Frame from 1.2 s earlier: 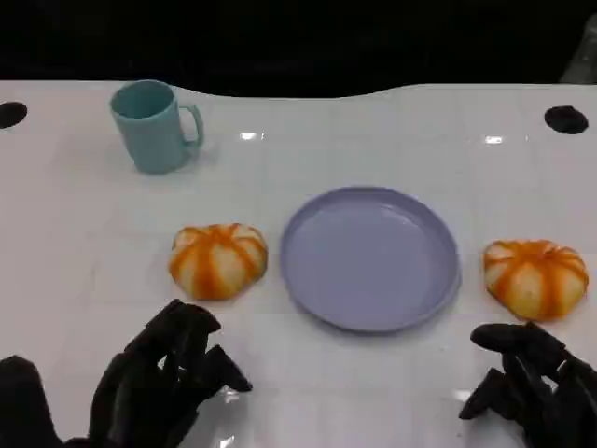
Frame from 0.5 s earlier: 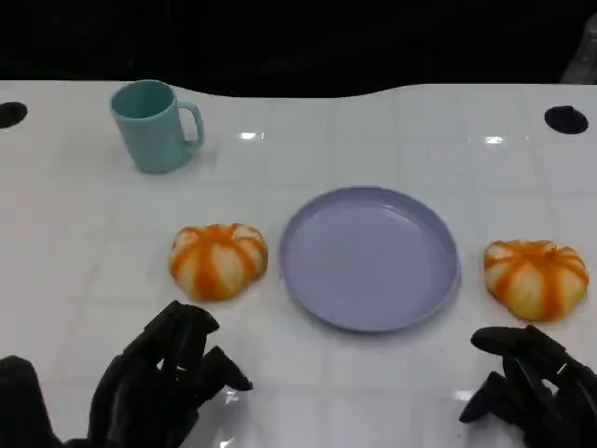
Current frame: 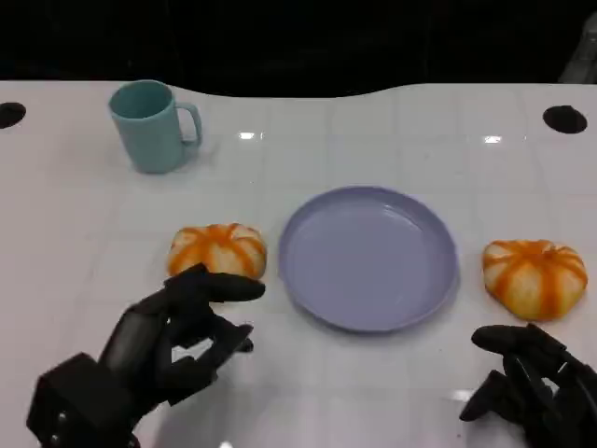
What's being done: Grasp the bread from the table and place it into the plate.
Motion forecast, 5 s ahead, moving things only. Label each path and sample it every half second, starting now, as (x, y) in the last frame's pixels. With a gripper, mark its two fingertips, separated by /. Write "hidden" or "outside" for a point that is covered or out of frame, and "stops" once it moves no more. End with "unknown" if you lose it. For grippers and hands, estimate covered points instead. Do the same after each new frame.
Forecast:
orange-striped bread roll: (218, 261) (218, 261) (218, 261) (219, 261) (220, 261) (219, 259) (215, 244) (250, 189) (318, 170) (351, 207) (359, 247)
left gripper: (251, 329)/(264, 289) (237, 316)/(258, 248) (223, 304)/(252, 208) (217, 296)/(247, 201) (216, 291)/(245, 217) (215, 285)/(241, 229) (214, 272)/(234, 221) (253, 218)/(264, 168) (315, 201)/(331, 152) (342, 237)/(368, 189) (346, 264)/(384, 213)

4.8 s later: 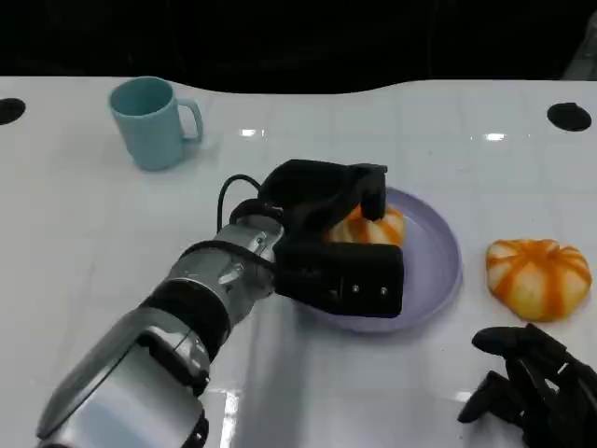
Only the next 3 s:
orange-striped bread roll: (355, 237) (365, 261) (364, 273) stops
left gripper: (344, 266)/(374, 217) (348, 261)/(398, 206) (350, 204)/(396, 153) (299, 190)/(334, 157) (267, 217)/(290, 193) (246, 273)/(259, 249) (226, 329)/(228, 306)

